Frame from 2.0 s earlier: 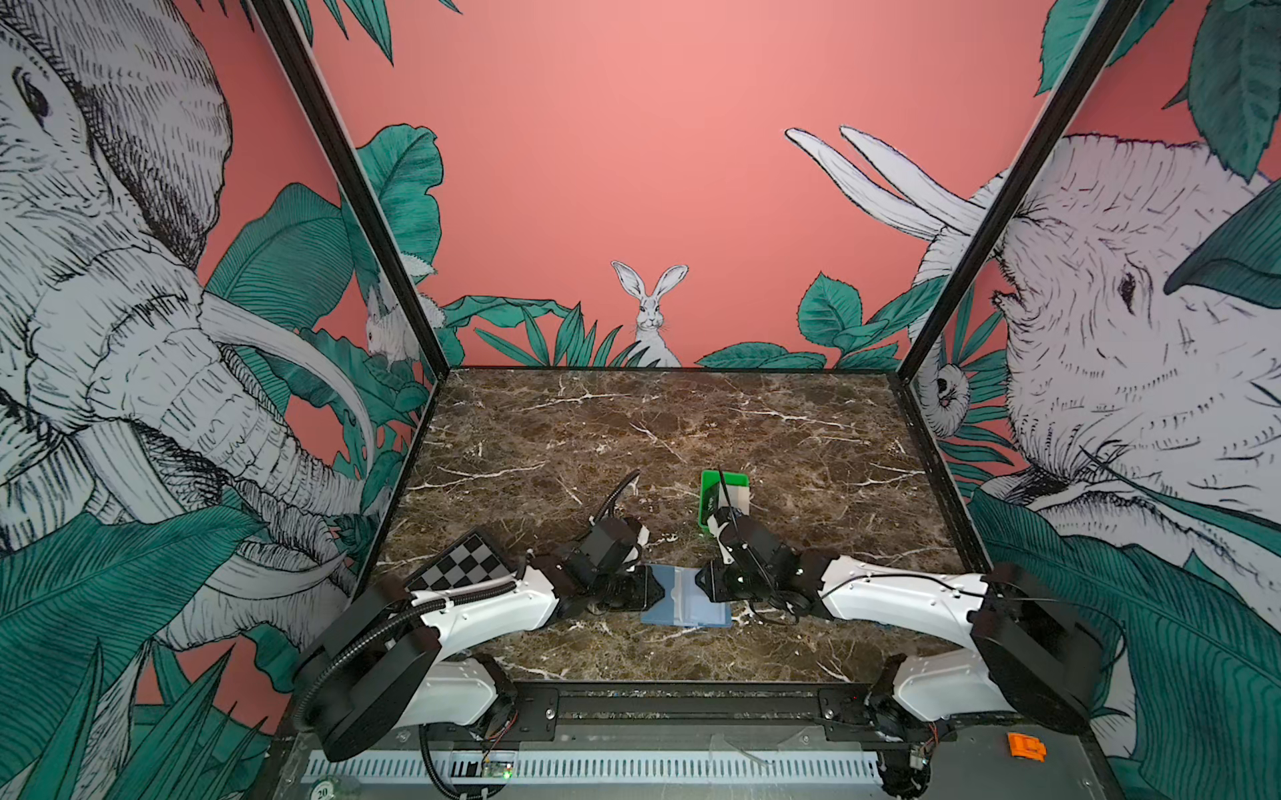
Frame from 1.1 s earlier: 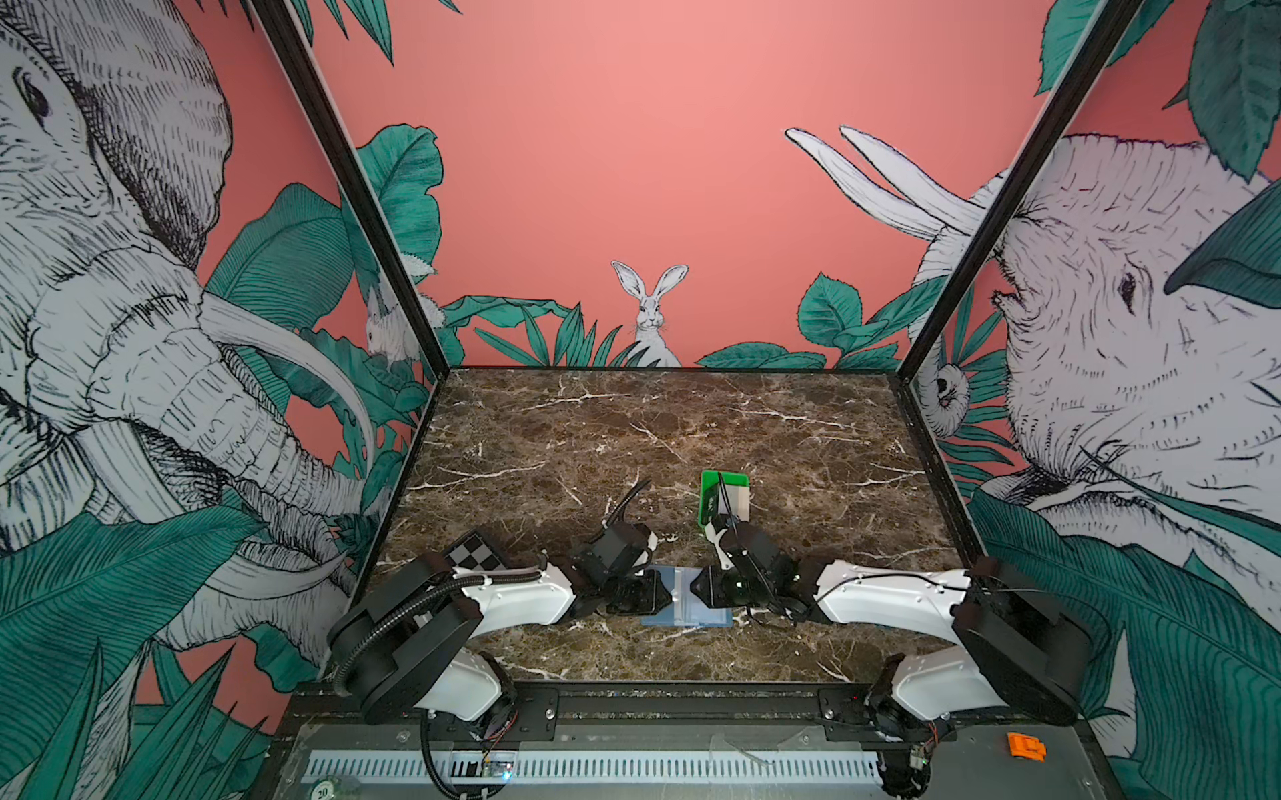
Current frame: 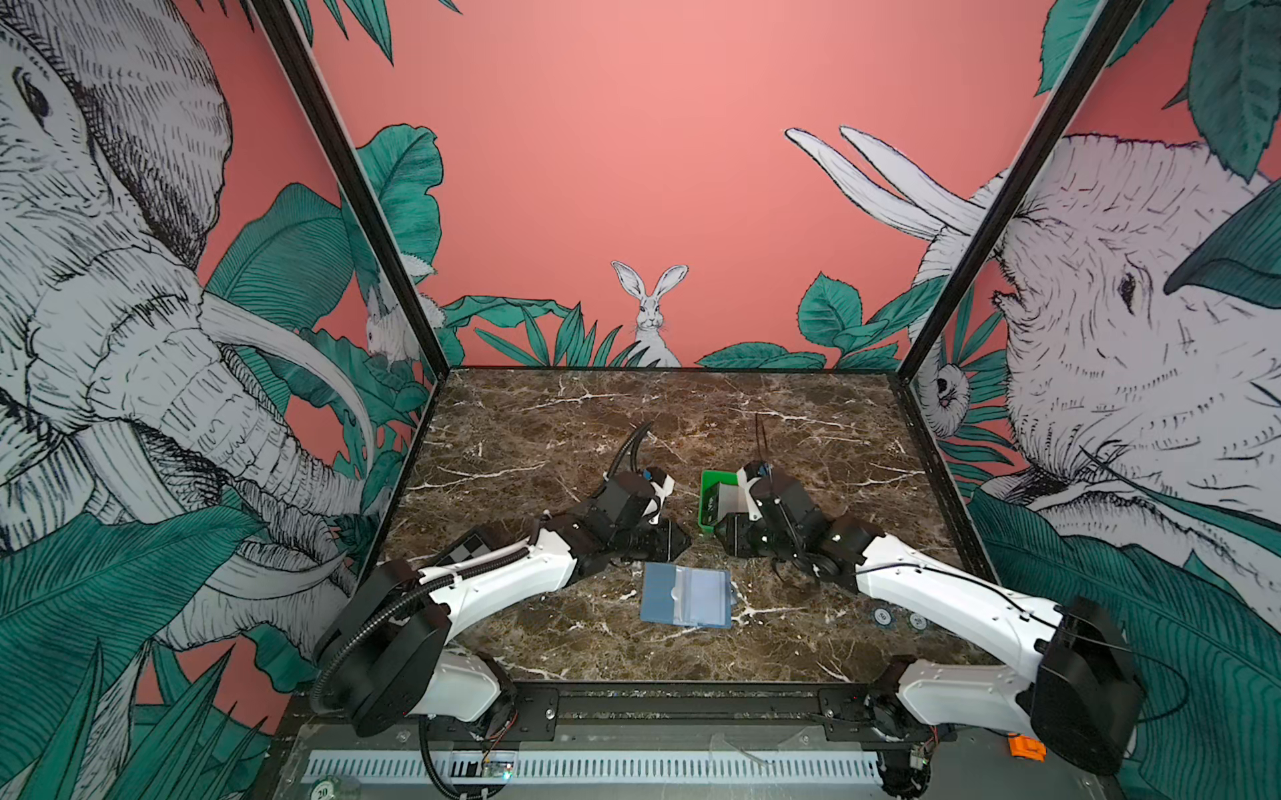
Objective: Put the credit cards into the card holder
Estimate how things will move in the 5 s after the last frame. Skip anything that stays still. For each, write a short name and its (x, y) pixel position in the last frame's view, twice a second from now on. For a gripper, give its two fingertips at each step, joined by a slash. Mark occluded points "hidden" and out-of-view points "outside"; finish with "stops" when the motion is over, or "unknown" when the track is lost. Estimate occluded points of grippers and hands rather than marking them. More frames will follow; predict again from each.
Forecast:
robot's left gripper: (687, 541)/(695, 541) (704, 497)/(712, 498) (709, 492)/(717, 493) (704, 490)/(711, 491) (706, 496)/(712, 496) (709, 498)/(714, 498) (711, 499)/(715, 500) (712, 501)/(717, 501) (714, 503)/(721, 503) (706, 481)/(713, 482) (700, 479)/(706, 480)
robot's right gripper: (715, 529)/(736, 529) (729, 487)/(766, 489) (726, 486)/(770, 490) (723, 487)/(768, 492) (719, 498)/(763, 503) (715, 503)/(758, 508) (716, 501)/(759, 505) (721, 496)/(764, 502) (720, 495)/(761, 501) (705, 488)/(741, 490) (703, 495)/(738, 495)

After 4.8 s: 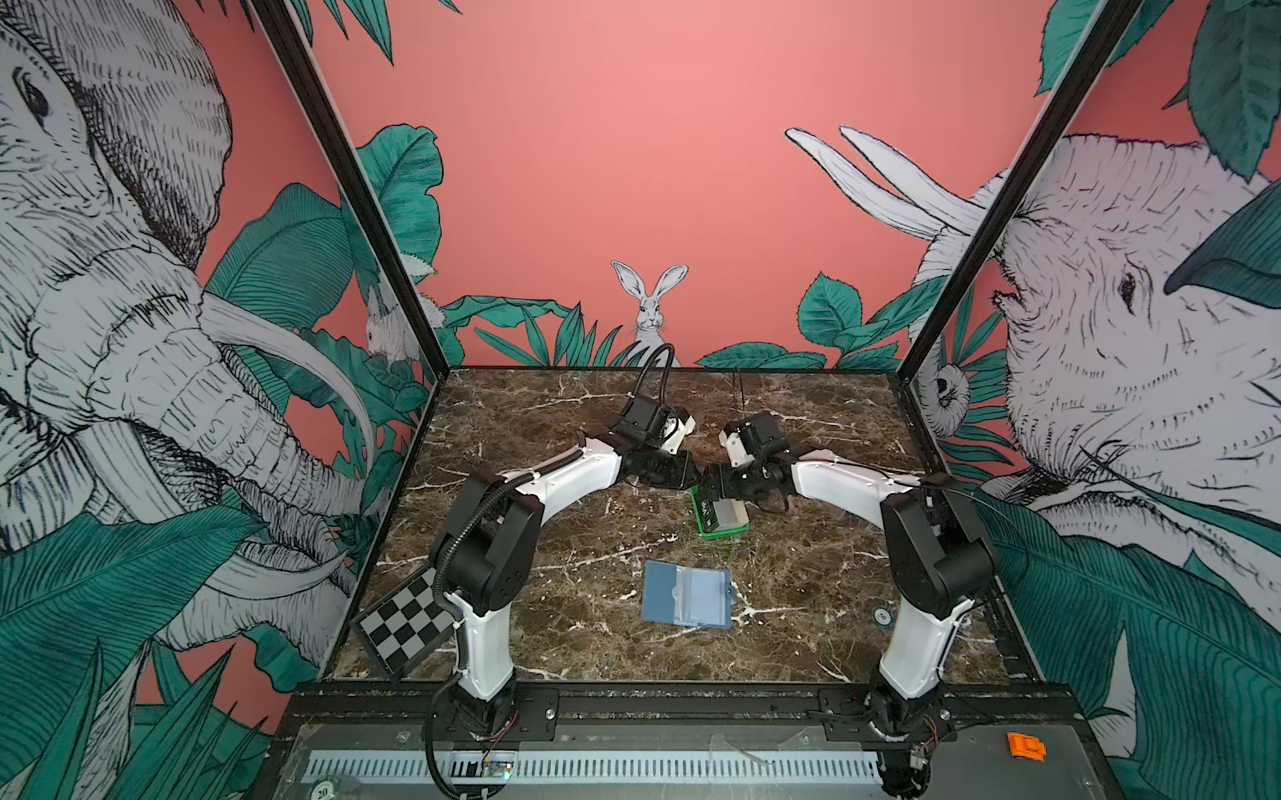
robot's left gripper: (700, 477)/(706, 478) (702, 488)/(708, 488) (706, 499)/(711, 498) (707, 499)/(713, 499) (709, 501)/(715, 501) (711, 501)/(717, 501) (711, 501)/(717, 501) (711, 502)/(717, 501) (702, 486)/(713, 487) (676, 514)/(687, 513) (670, 535)/(677, 534)
robot's right gripper: (699, 489)/(731, 489) (708, 506)/(744, 507) (710, 506)/(746, 506) (712, 497)/(748, 497) (715, 498)/(752, 498) (721, 495)/(733, 497) (716, 508)/(722, 509) (716, 509)/(718, 509) (720, 500)/(721, 500) (738, 511)/(739, 511) (740, 529)/(741, 529)

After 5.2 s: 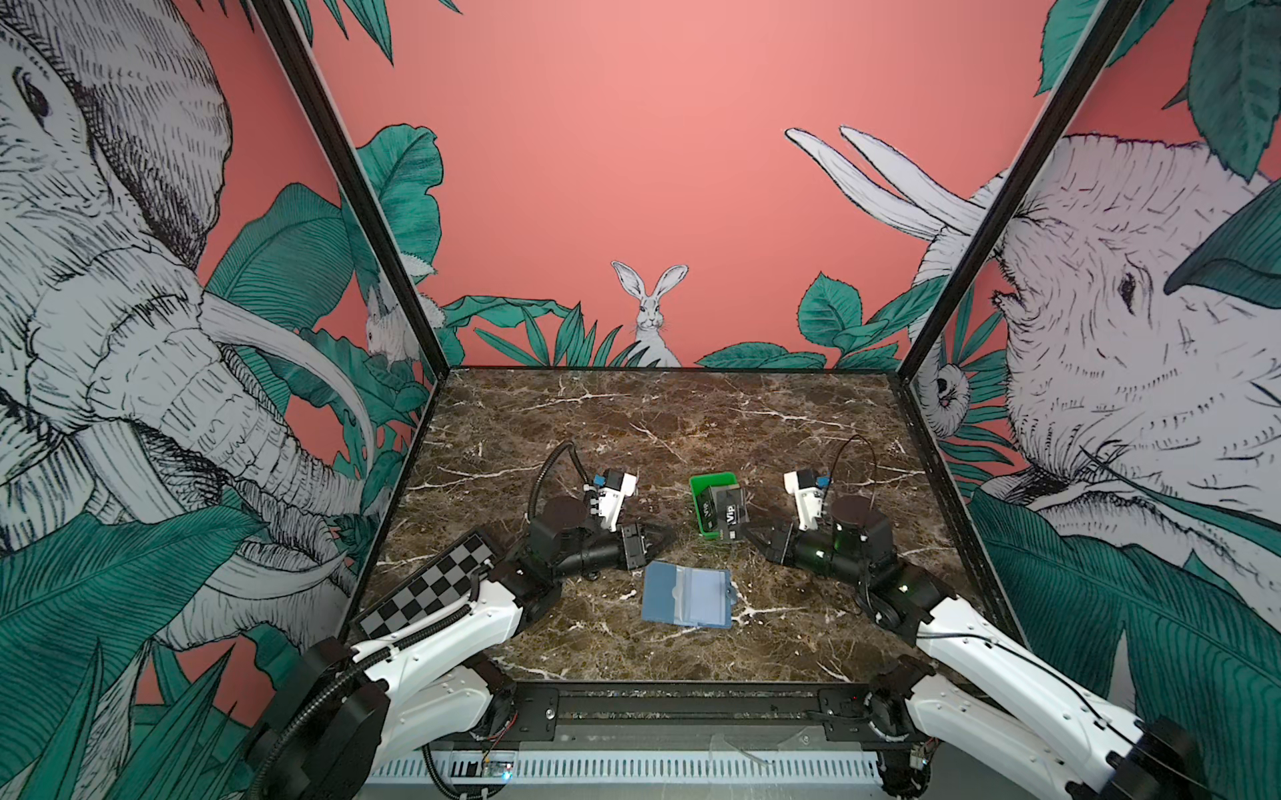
black credit card: (729, 512) (720, 513) (714, 516) (713, 517) (709, 520) (693, 532) (682, 546) (674, 563) (671, 566) stops
robot's left gripper: (672, 537)/(678, 537) (689, 542)/(693, 543) (696, 536)/(699, 535) (700, 528)/(700, 528) (700, 527)/(700, 527) (689, 534)/(689, 534) (667, 563)/(667, 563) (667, 570)/(667, 570) stops
robot's right gripper: (741, 528)/(742, 529) (734, 525)/(734, 526) (727, 530)/(727, 530) (723, 537)/(724, 538) (723, 536)/(724, 538) (738, 555)/(748, 561) (734, 595)/(750, 598) (726, 597)/(738, 599) (729, 607)/(741, 609) (721, 601)/(730, 603) (718, 598)/(726, 599)

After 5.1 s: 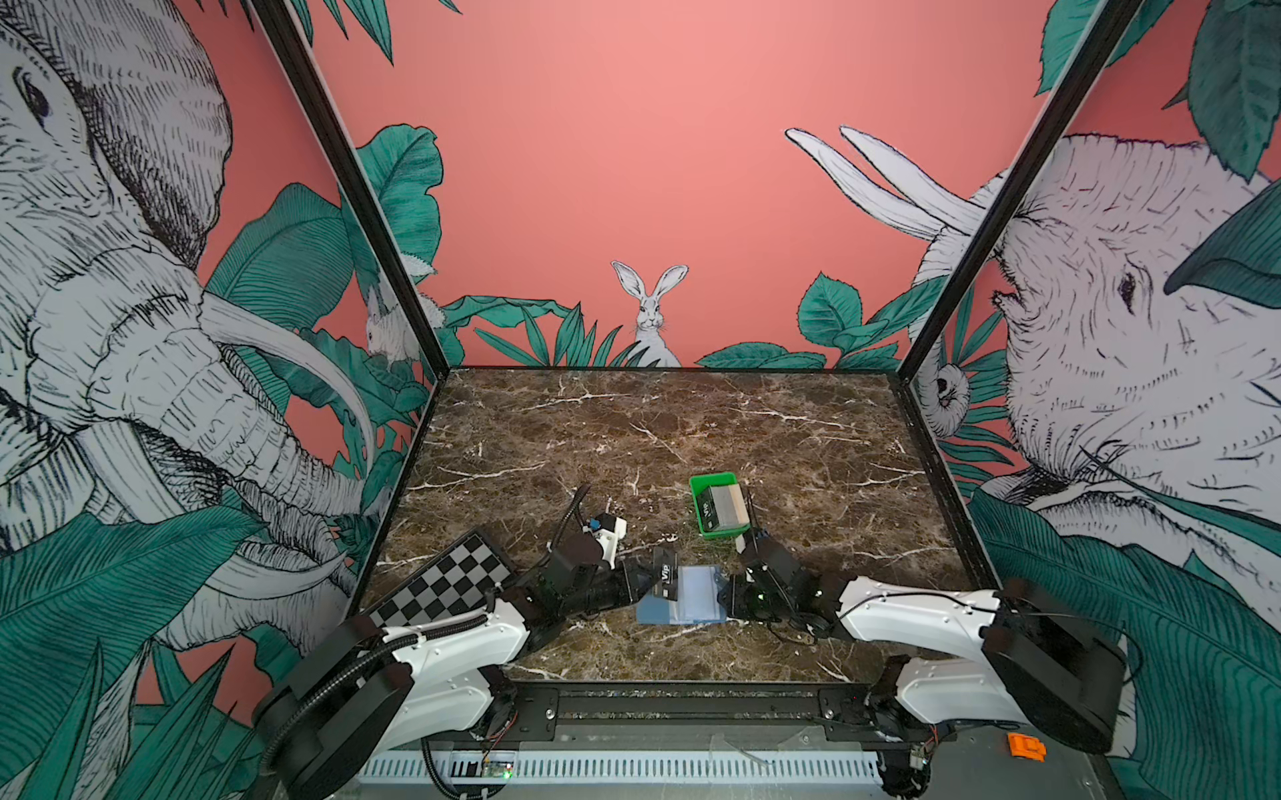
robot's left gripper: (661, 578)/(661, 578) (663, 585)/(663, 585) (666, 594)/(666, 594) (666, 593)/(666, 593) (671, 592)/(671, 592) (670, 597)/(671, 596) (666, 602)/(675, 598) (655, 602)/(674, 596) stops

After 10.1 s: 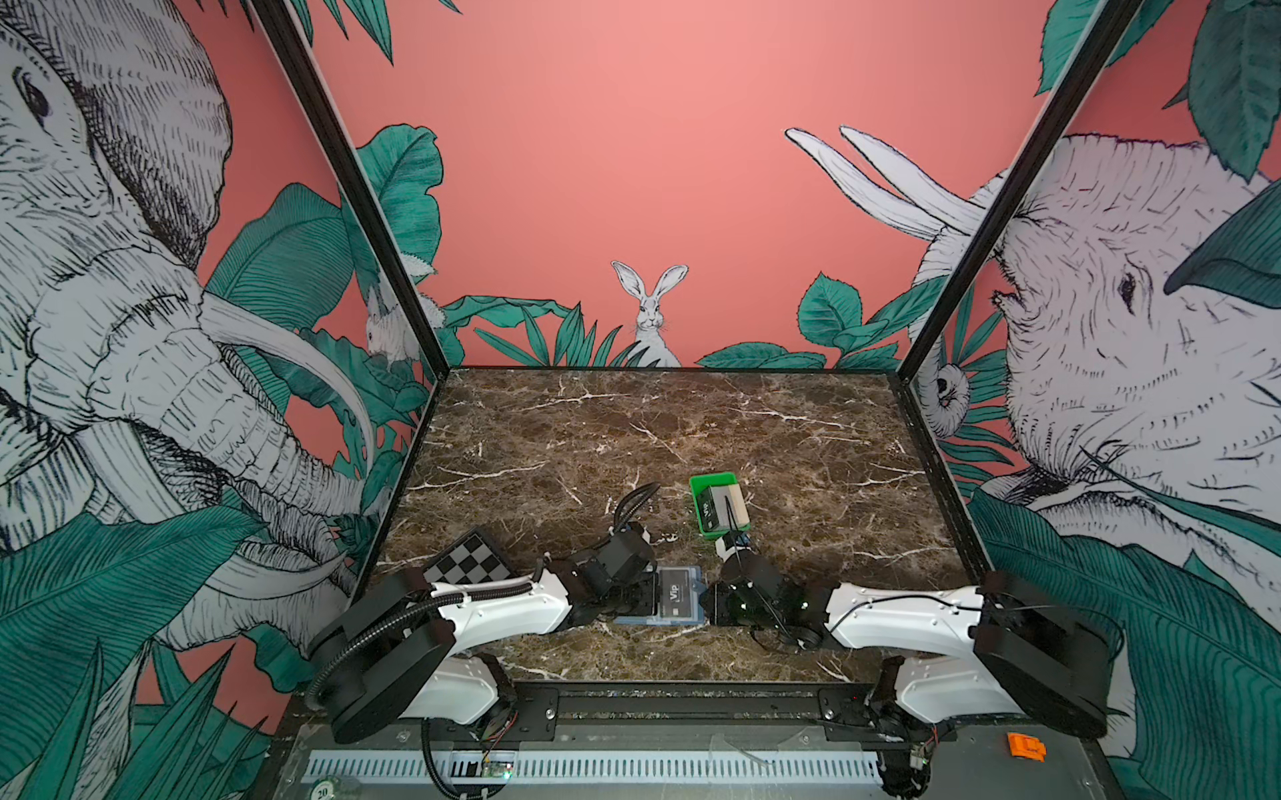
robot's left gripper: (660, 595)/(663, 595) (665, 594)/(669, 594) (666, 596)/(669, 596) (666, 597)/(669, 597) (666, 597)/(668, 597) (667, 597)/(668, 597) (667, 597)/(668, 597) (667, 597)/(669, 597) (660, 588)/(663, 587) (630, 570)/(633, 569) (634, 577)/(638, 576)
robot's right gripper: (700, 600)/(706, 600) (699, 600)/(706, 600) (699, 600)/(706, 600) (699, 601)/(706, 601) (689, 600)/(697, 600) (683, 602)/(691, 602) (681, 601)/(689, 601) (673, 600)/(681, 599) (659, 596)/(669, 595) (628, 596)/(642, 593) (642, 587)/(658, 583)

